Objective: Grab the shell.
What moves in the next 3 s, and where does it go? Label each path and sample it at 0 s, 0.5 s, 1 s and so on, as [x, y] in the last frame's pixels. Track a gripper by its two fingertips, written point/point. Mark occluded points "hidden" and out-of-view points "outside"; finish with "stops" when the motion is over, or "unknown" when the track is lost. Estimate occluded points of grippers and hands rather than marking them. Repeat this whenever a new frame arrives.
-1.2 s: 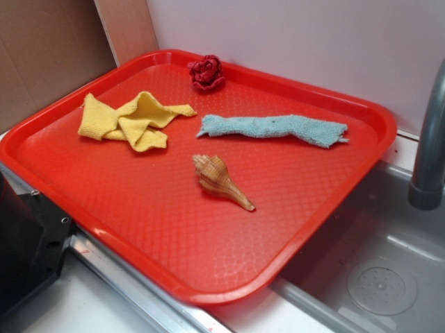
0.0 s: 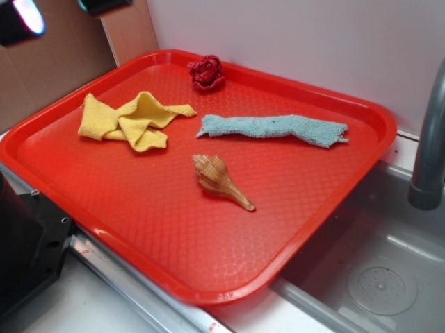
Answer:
brown spiral shell: [220, 180] [220, 180] [220, 180] [226, 180] [217, 161] [178, 102] [147, 40]
robot's right gripper: [45, 40]/[113, 14] [144, 107]/[205, 74] [184, 165]/[240, 140] [195, 192]/[246, 172] [200, 193]/[241, 177] [165, 115]/[212, 108] [123, 36]/[166, 27]

